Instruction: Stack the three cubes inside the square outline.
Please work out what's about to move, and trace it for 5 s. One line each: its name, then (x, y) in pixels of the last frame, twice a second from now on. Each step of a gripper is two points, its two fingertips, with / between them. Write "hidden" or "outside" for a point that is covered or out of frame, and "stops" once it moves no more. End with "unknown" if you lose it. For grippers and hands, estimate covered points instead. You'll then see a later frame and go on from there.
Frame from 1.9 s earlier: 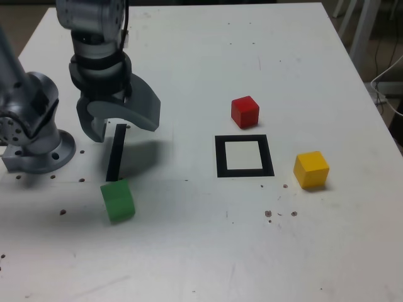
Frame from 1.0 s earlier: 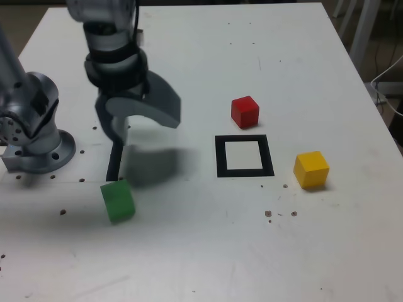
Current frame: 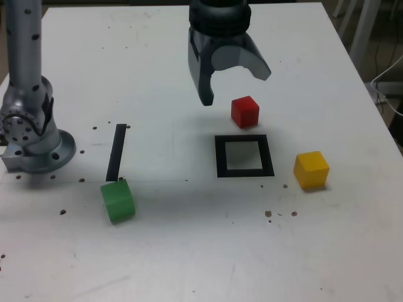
red cube: (245, 112) (245, 112) (245, 112) (245, 112) (237, 114) (239, 113) (244, 112) (243, 137) (242, 143) (245, 143) (242, 147)
gripper: (261, 91)/(208, 96) (269, 103)/(223, 108) (264, 107)/(228, 112) (255, 113)/(227, 116) (246, 115)/(226, 118) (247, 115)/(229, 117) (251, 114)/(230, 115) (256, 140)/(234, 140) (254, 146)/(233, 145) (258, 146)/(235, 145) (261, 149)/(232, 148)

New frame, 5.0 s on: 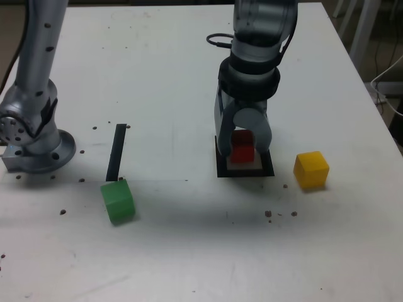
yellow cube: (311, 170) (311, 170) (311, 170) (311, 170) (311, 170) (311, 170) (312, 170) (304, 170) (291, 141) (255, 118) (232, 110)
gripper: (261, 149)/(232, 148) (278, 146)/(225, 143) (288, 128)/(231, 125) (323, 123)/(262, 123) (352, 141)/(292, 143) (338, 167)/(289, 167) (327, 174)/(293, 175) (312, 177)/(290, 178) (305, 153)/(285, 154) (253, 119)/(233, 119) (242, 116)/(223, 115)

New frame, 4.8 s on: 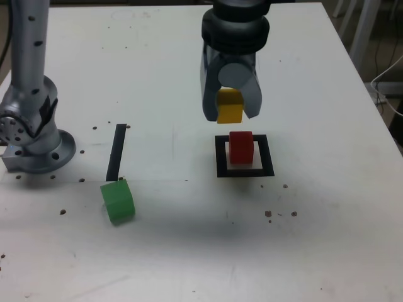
yellow cube: (230, 106) (236, 116) (242, 126) (244, 129) stops
gripper: (240, 114)/(220, 113) (250, 125)/(231, 125) (253, 134)/(234, 134) (267, 137)/(233, 136) (286, 134)/(229, 133) (254, 122)/(194, 118) (202, 131)/(140, 123) (166, 160)/(102, 152) (156, 169)/(92, 173) (150, 183)/(88, 187) (145, 192)/(87, 196)

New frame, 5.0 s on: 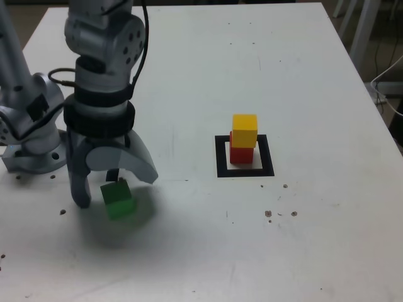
green cube: (118, 201) (119, 201) (124, 195) (128, 176) (151, 143) (189, 106) (223, 94) (241, 95) (244, 100) (245, 105) (245, 111)
gripper: (145, 192)/(87, 196) (148, 215)/(103, 218) (138, 209)/(114, 212) (135, 194)/(124, 196) (149, 155)/(137, 156) (195, 117)/(183, 118) (234, 110)/(221, 111) (247, 107)/(235, 107) (245, 115)/(233, 115) (249, 121)/(236, 121) (256, 128)/(236, 127)

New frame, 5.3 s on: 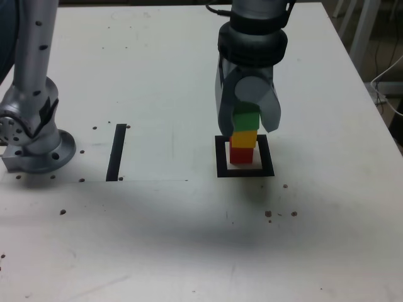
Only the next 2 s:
gripper: (262, 129)/(236, 129) (284, 132)/(233, 129) (292, 114)/(231, 113) (237, 97)/(176, 98) (185, 130)/(126, 122)

